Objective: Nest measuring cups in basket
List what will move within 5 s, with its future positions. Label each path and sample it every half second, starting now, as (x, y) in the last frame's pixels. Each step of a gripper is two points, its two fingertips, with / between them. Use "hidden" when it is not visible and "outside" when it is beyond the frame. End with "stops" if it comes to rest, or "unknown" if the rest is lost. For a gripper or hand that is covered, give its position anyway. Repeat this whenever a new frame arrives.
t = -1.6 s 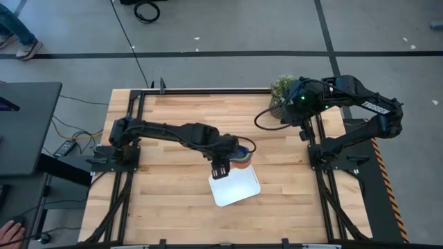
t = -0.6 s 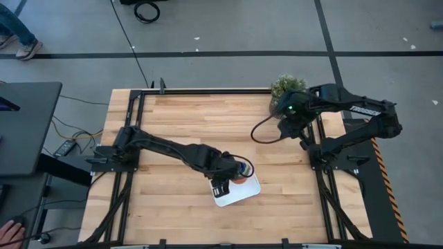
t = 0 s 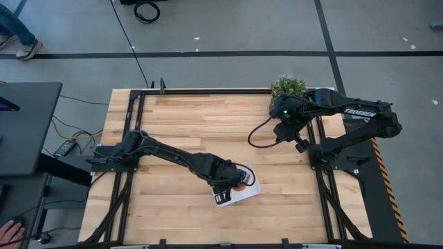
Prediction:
stack of colorful measuring cups: (232, 179) (232, 182) (233, 185) stops
robot's left gripper: (220, 180)/(222, 187) (220, 183)/(222, 189) (221, 184)/(222, 191) (221, 187)/(223, 194) (223, 187)/(225, 194) (221, 187)/(223, 194) (221, 184)/(224, 194) (217, 187)/(220, 196) (210, 177)/(213, 187) (197, 176)/(198, 179) (192, 167)/(192, 167)
robot's right gripper: (277, 144)/(276, 143) (276, 143)/(276, 142) (276, 143)/(275, 142) (276, 143)/(275, 142) (276, 143)/(275, 142) (276, 143)/(275, 142) (276, 143)/(275, 142) (276, 143)/(275, 142) (274, 142)/(274, 142) (272, 157)/(272, 156) (266, 167)/(266, 166)

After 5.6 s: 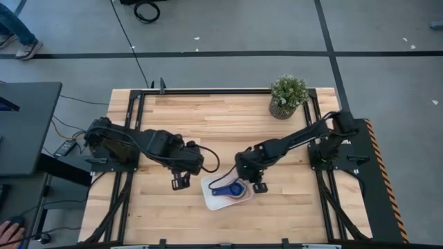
stack of colorful measuring cups: (230, 190) (205, 200) (184, 210) (173, 215) (170, 216) (170, 216) (170, 216) (169, 216) (165, 217) (152, 220) (149, 221)
white plastic basket: (227, 189) (201, 201) (179, 211) (168, 215) (165, 215) (165, 215) (165, 215) (164, 215) (160, 217) (147, 219) (144, 220)
robot's left gripper: (184, 165)/(184, 166) (176, 161)/(176, 161) (171, 159)/(171, 159) (170, 160)/(170, 160) (168, 165)/(168, 165) (171, 175)/(171, 175) (198, 191)/(198, 191) (196, 208)/(196, 208) (187, 213)/(187, 213) (174, 219)/(174, 219) (173, 213)/(173, 213)
robot's right gripper: (250, 184)/(249, 183) (223, 191)/(223, 190) (204, 204)/(203, 203) (191, 211)/(191, 210) (204, 207)/(203, 206) (224, 178)/(223, 177) (258, 145)/(257, 144) (266, 137)/(265, 136) (261, 137)/(261, 135) (260, 137)/(260, 135) (266, 134)/(265, 133)

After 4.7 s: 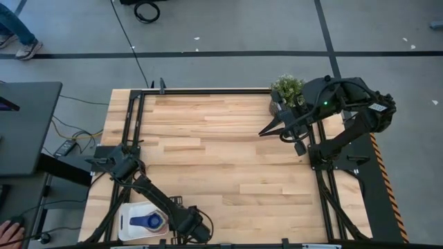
robot's left gripper: (171, 222)/(171, 222) (175, 201)/(175, 201) (172, 152)/(172, 152) (141, 119)/(141, 120) (136, 117)/(136, 117) (127, 121)/(127, 122) (128, 132)/(127, 133) (141, 143)/(140, 144) (150, 151)/(150, 152) (161, 160)/(161, 161) (167, 167)/(166, 167)
robot's right gripper: (260, 137)/(260, 135) (279, 129)/(278, 128) (326, 112)/(325, 110) (336, 106)/(335, 104) (333, 111)/(333, 110) (325, 116)/(325, 115) (310, 130)/(310, 129) (292, 144)/(291, 143) (284, 152)/(284, 151) (281, 156)/(281, 155) (281, 158)/(281, 157)

